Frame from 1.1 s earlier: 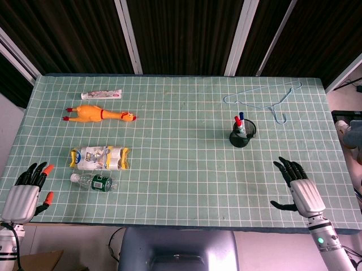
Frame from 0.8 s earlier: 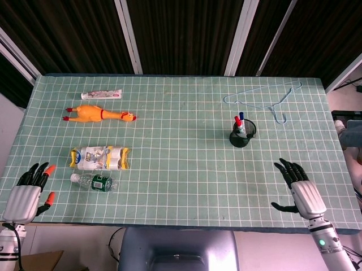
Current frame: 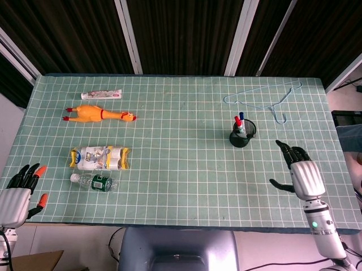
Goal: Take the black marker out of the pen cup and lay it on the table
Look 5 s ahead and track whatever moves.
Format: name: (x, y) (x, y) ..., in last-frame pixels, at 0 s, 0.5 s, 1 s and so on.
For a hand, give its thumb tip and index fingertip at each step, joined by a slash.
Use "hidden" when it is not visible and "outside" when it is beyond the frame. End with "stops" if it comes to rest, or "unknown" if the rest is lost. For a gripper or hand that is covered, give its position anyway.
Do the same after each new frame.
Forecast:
black-capped marker: (246, 135) (246, 135) (246, 135) (246, 135) (246, 135) (246, 135) (247, 135) (247, 135) (246, 133) (235, 143) hidden
right robot hand: (270, 180)/(276, 141) (262, 150)/(264, 134) (256, 138)/(256, 130) (251, 138)/(252, 131) (249, 137)/(250, 131) (248, 137)/(249, 132) (249, 136)/(251, 132) (250, 135)/(251, 132) (248, 134)/(249, 130) (238, 147)/(238, 141) (244, 159)/(242, 152)

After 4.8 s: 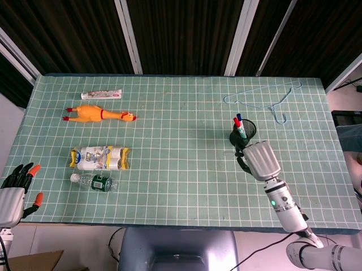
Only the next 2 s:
right robot hand: (238, 158)/(236, 154) (253, 160)/(251, 150) (251, 164)/(247, 154) (248, 167)/(244, 146) (270, 173)/(273, 143)

